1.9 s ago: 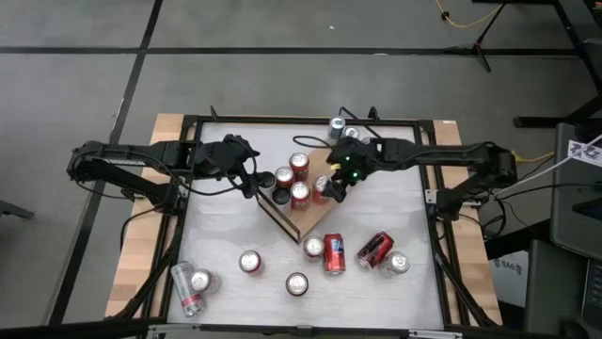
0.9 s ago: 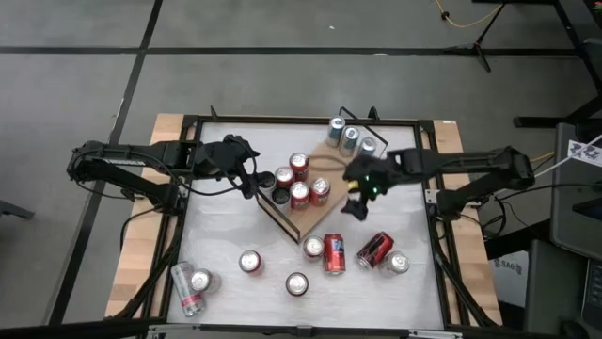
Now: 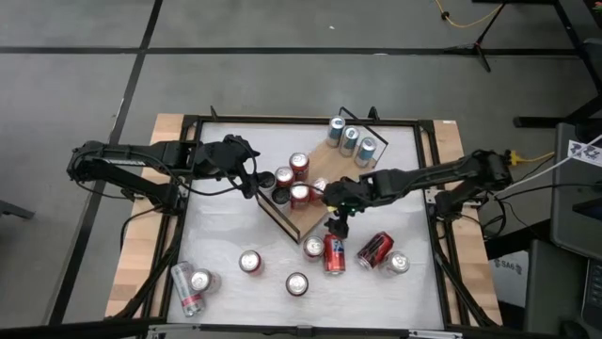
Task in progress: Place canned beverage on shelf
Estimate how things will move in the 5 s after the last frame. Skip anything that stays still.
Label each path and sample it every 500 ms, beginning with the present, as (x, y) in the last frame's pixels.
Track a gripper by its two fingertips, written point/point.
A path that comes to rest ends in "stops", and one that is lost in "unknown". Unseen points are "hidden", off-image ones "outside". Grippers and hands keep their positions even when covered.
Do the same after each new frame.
red soda can: (319, 191) (317, 185) (316, 183) stops
robot's left gripper: (261, 154)/(271, 173) (261, 154)/(271, 173) (261, 154)/(271, 173) (261, 154)/(271, 173) (261, 154)/(271, 173) (261, 156)/(271, 175) (265, 178)/(273, 194) (249, 224)/(258, 233) (204, 266)/(224, 269) (178, 286)/(203, 290) (188, 286)/(212, 289)
robot's right gripper: (324, 224)/(330, 203) (316, 213)/(322, 193) (327, 215)/(332, 194) (321, 203)/(327, 181) (321, 201)/(326, 180) (328, 199)/(333, 177) (334, 193)/(339, 170) stops

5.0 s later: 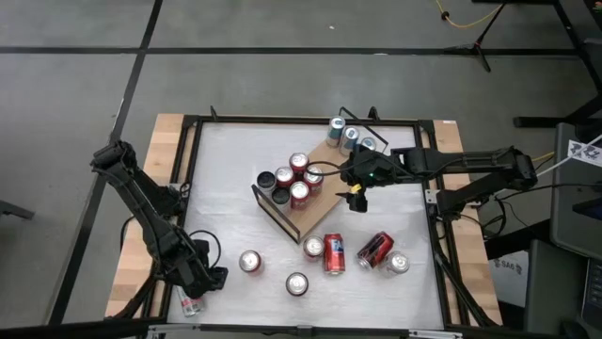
silver soda can: hidden hidden hidden hidden hidden (209, 208) (220, 179) (237, 154) (265, 135) (284, 127) (286, 134)
robot's left gripper: (188, 286)/(212, 289) (194, 284)/(218, 287) (201, 279)/(220, 281) (203, 272)/(221, 276) (199, 242)/(217, 248) (203, 207)/(219, 215) (209, 178)/(225, 185) (229, 151)/(242, 158) (265, 114)/(277, 123) (278, 123)/(287, 133) (280, 129)/(289, 140)
robot's right gripper: (336, 193)/(339, 169) (336, 193)/(338, 169) (343, 194)/(345, 170) (348, 188)/(351, 164) (348, 188)/(351, 164) (348, 188)/(351, 164) (348, 188)/(350, 163) (346, 187)/(348, 162) (346, 187)/(348, 162) (346, 182)/(349, 157) (346, 176)/(350, 151)

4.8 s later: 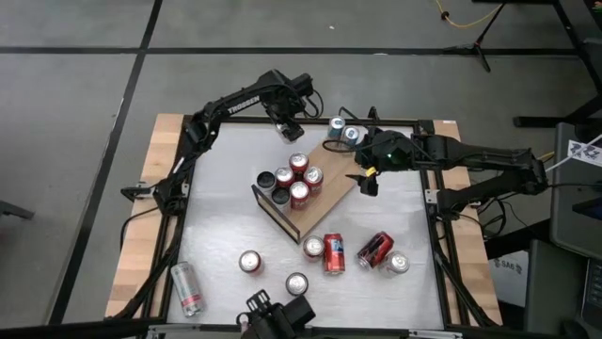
robot's left gripper: (280, 125)/(289, 137) (281, 129)/(290, 141) (285, 129)/(294, 141) (282, 132)/(291, 145) (282, 133)/(292, 146) (282, 132)/(293, 146) (283, 126)/(294, 141) (275, 115)/(286, 131) (255, 98)/(268, 116) (241, 120)/(256, 137) (252, 143)/(267, 157)
robot's right gripper: (346, 175)/(350, 151) (346, 176)/(350, 151) (346, 176)/(350, 151) (347, 176)/(351, 152) (347, 176)/(351, 152) (347, 176)/(351, 152) (346, 176)/(350, 151) (336, 162)/(342, 138) (321, 139)/(328, 117) (303, 130)/(311, 110) (290, 129)/(297, 110)

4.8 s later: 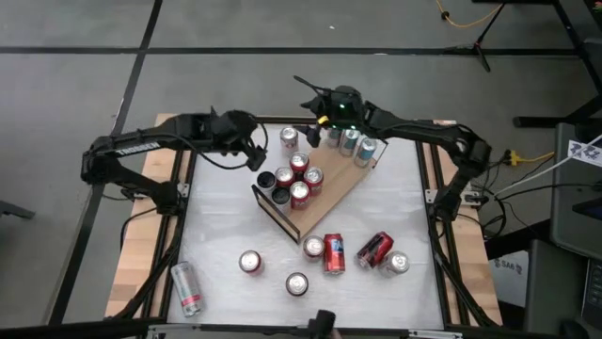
silver soda can: (289, 141) (289, 141) (289, 141) (289, 141) (289, 141) (289, 141) (289, 141) (290, 140) (290, 139) (294, 131) (303, 126)
robot's left gripper: (251, 135)/(266, 150) (253, 146)/(268, 160) stops
robot's right gripper: (293, 126)/(301, 106) (286, 133)/(293, 115) (286, 136)/(293, 119) (285, 135)/(294, 119) (283, 124)/(292, 107) (282, 134)/(290, 118) (283, 140)/(291, 123) (285, 140)/(293, 124) (286, 138)/(293, 125) (288, 130)/(294, 118) (298, 118)/(304, 107)

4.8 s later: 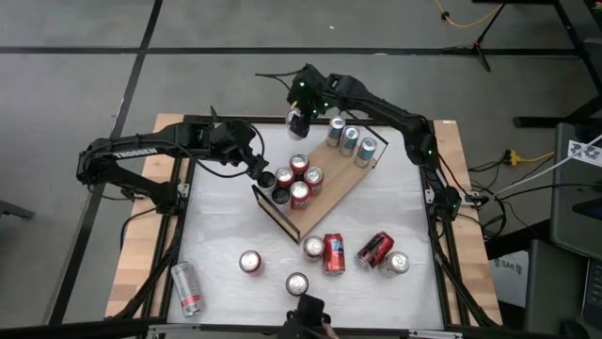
silver soda can: (296, 125) (312, 132) (319, 149) (320, 152) stops
robot's right gripper: (292, 121)/(298, 109) (310, 129)/(316, 118) (313, 150)/(317, 137) (317, 150)/(321, 138) (318, 151)/(323, 138) (318, 151)/(323, 138) (313, 150)/(318, 138) (313, 155)/(317, 142) (313, 155)/(318, 143) (315, 158)/(320, 142) (314, 156)/(321, 138)

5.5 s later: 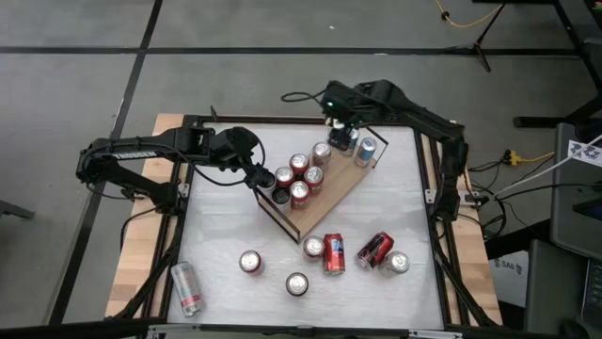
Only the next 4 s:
robot's right gripper: (337, 132)/(347, 112) (339, 140)/(351, 121) (330, 147)/(341, 130) (324, 146)/(335, 129) (324, 142)/(335, 125) (339, 150)/(350, 130) (349, 198)/(358, 177) (377, 243)/(391, 225) (395, 264)/(411, 247)

